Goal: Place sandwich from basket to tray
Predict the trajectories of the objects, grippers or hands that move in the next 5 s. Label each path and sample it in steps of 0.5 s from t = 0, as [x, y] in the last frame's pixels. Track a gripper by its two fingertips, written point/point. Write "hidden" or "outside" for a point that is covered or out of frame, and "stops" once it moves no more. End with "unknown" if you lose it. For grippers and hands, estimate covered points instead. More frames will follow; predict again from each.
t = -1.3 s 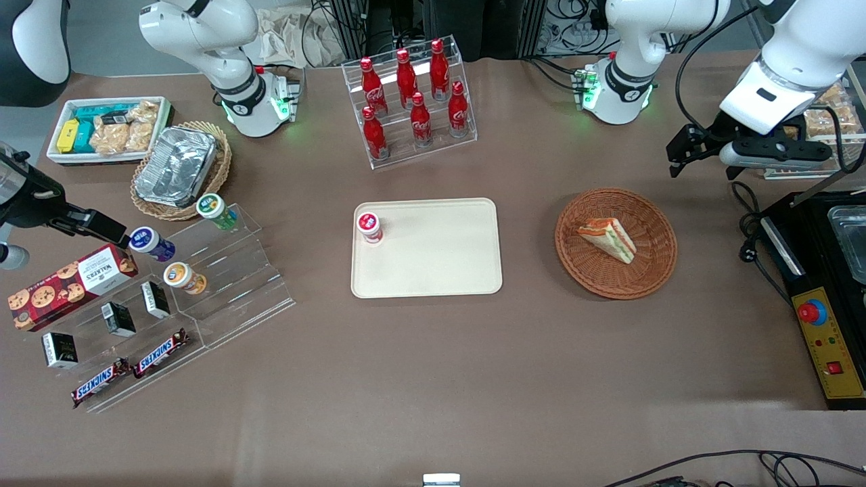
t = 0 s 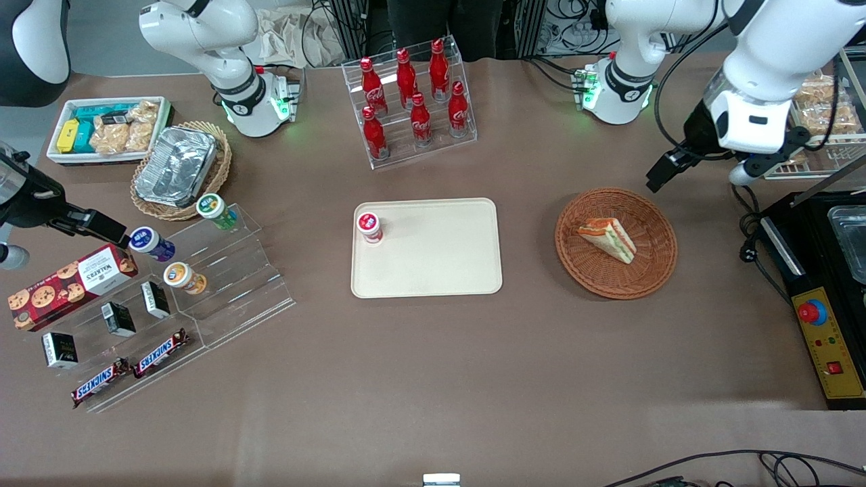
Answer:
gripper: [654, 190]/[689, 167] [639, 205]/[660, 172] [624, 224]/[642, 192] [615, 226]/[634, 197] [609, 229]/[628, 203] [605, 237]/[624, 211] [610, 236]/[629, 209] [612, 240]/[632, 212] [598, 255]/[617, 229] [594, 255]/[607, 238] [598, 253]/[606, 243]

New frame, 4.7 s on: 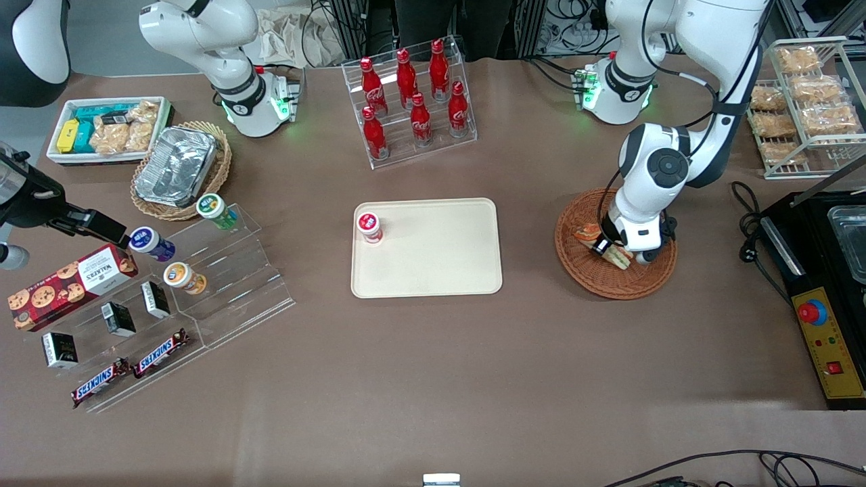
wrapped triangular sandwich: [605, 245] [604, 236] [604, 227] [547, 228] [496, 225] [481, 239] stops
gripper: [596, 253]/[605, 241] [604, 245]/[611, 236] [605, 221]/[613, 215] [535, 213]/[544, 210] [483, 209]/[492, 208] [472, 227]/[480, 228] [470, 230]/[478, 231] [460, 233]/[485, 234] [463, 223]/[504, 221] [533, 217]/[581, 214] [615, 194]/[671, 190]

